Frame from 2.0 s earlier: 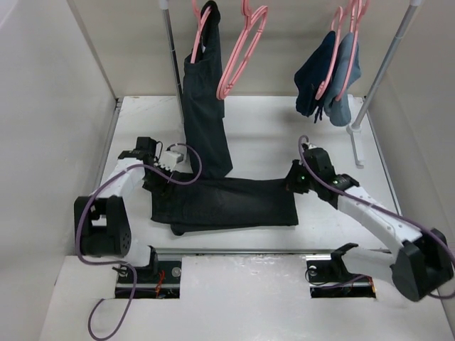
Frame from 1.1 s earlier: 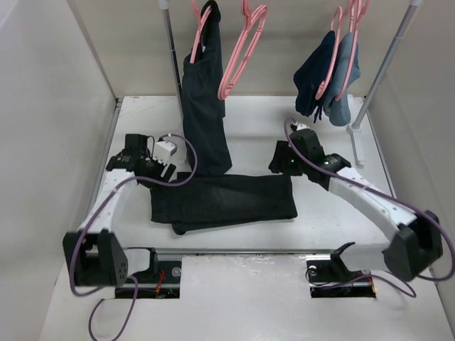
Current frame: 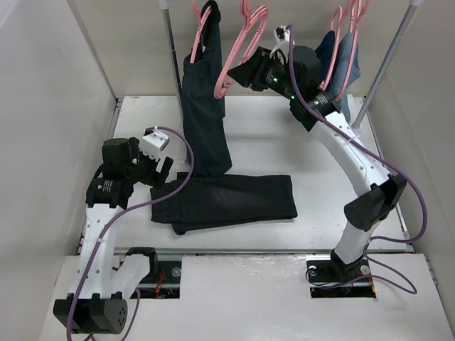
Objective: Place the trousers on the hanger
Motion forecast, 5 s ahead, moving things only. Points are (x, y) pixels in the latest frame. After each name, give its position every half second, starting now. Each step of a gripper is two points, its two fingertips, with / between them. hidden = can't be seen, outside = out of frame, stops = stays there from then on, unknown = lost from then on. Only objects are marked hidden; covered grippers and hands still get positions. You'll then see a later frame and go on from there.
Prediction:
pink plastic hanger: (243, 49) (243, 48) (243, 48) (246, 52) (252, 58) (258, 65) (248, 158) (249, 183) (243, 186) (237, 187) (235, 187)
robot's left gripper: (146, 160)/(167, 172) (145, 162)/(166, 174) (144, 165)/(166, 177) (144, 165)/(165, 177) (144, 165)/(165, 178) (149, 165)/(169, 178) (174, 151)/(192, 167) (203, 162)/(218, 175) (207, 175)/(212, 177) (203, 177)/(204, 177) (201, 177)/(202, 177)
robot's right gripper: (229, 72)/(235, 72) (224, 64)/(234, 66) (217, 60)/(226, 65) (221, 62)/(223, 63) (227, 71)/(229, 72) (237, 103)/(239, 103) (244, 202)/(246, 201) (246, 219)/(248, 218) (237, 223)/(239, 222) (233, 209)/(251, 205) (282, 201)/(302, 211)

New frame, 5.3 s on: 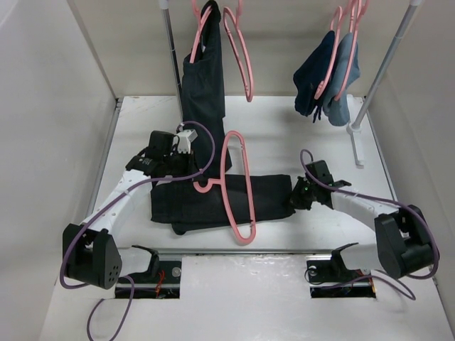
black folded trousers: (223, 201) (228, 192) (218, 198) (212, 199) (213, 199) (215, 199) (215, 199) (215, 199) (218, 198) (221, 197) (218, 191)
pink plastic hanger: (234, 187) (234, 186) (233, 187) (227, 187) (230, 188) (234, 188) (238, 184) (250, 185) (257, 185) (264, 185) (263, 182)
robot's left gripper: (201, 177)/(202, 177) (201, 177)/(202, 177) (202, 178)/(204, 178) (214, 171)/(215, 171) (215, 169)/(216, 170) (217, 169)/(219, 170) (222, 169)/(223, 170) (216, 161)/(228, 174) (226, 189)/(238, 205) (230, 194)/(237, 201) (238, 179)/(239, 181)
robot's right gripper: (285, 204)/(285, 204) (287, 176)/(287, 176) (229, 193)/(229, 193) (219, 197)/(222, 197) (229, 197)/(244, 192) (223, 192)/(238, 187) (228, 187)/(231, 188) (248, 185)/(250, 185) (257, 184)/(258, 184) (261, 186)/(263, 187) (268, 187)/(269, 187)

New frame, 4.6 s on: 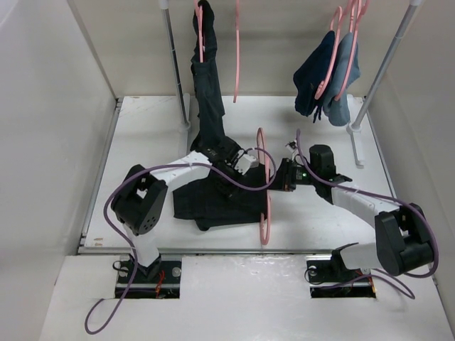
black folded trousers: (221, 197) (217, 190) (213, 191) (238, 185) (255, 179) (246, 172) (251, 168) (256, 163) (261, 161) (263, 162) (286, 147)
pink plastic hanger: (264, 185) (263, 182) (255, 189) (262, 176) (265, 164) (259, 152) (261, 144) (264, 139) (266, 135) (272, 138) (286, 123)
robot's left gripper: (234, 197)/(237, 200) (238, 174)/(239, 176) (215, 174)/(216, 177) (185, 198)/(193, 211) (214, 157)/(222, 188) (260, 161)/(265, 181) (271, 174)/(274, 181) (269, 180)/(270, 181) (273, 171)/(273, 172) (272, 168)/(272, 172) (240, 144)/(251, 163)
robot's right gripper: (262, 187)/(263, 187) (267, 185)/(268, 186) (258, 187)/(259, 187) (272, 173)/(273, 174) (269, 160)/(270, 160) (260, 143)/(261, 143) (260, 137)/(262, 138) (261, 133)/(274, 137) (263, 142)/(267, 142) (256, 144)/(259, 144) (281, 129)/(284, 130)

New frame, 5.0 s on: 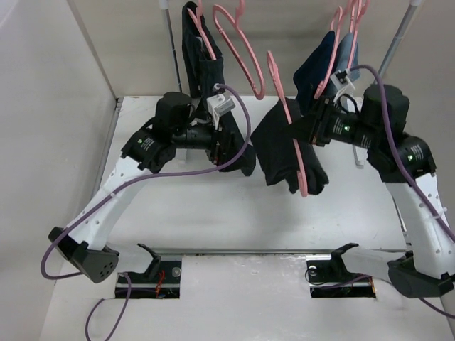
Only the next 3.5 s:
black folded trousers: (288, 146) (280, 125) (278, 81) (279, 77) (280, 78) (272, 82) stops
pink plastic hanger: (287, 122) (289, 96) (288, 53) (291, 44) (286, 43) (282, 43) (283, 44) (286, 45)
robot's left gripper: (240, 144)/(251, 163) (209, 137)/(227, 155) (198, 141)/(217, 157) (195, 142)/(215, 156) (195, 144)/(214, 158) (182, 143)/(203, 155) (157, 149)/(183, 155) (152, 152)/(178, 156)
robot's right gripper: (281, 129)/(284, 130) (278, 98)/(280, 100) (282, 49)/(283, 51) (284, 39)/(285, 42) (282, 45)/(284, 52) (281, 69)/(292, 76) (298, 169)/(319, 175) (364, 178)/(375, 200)

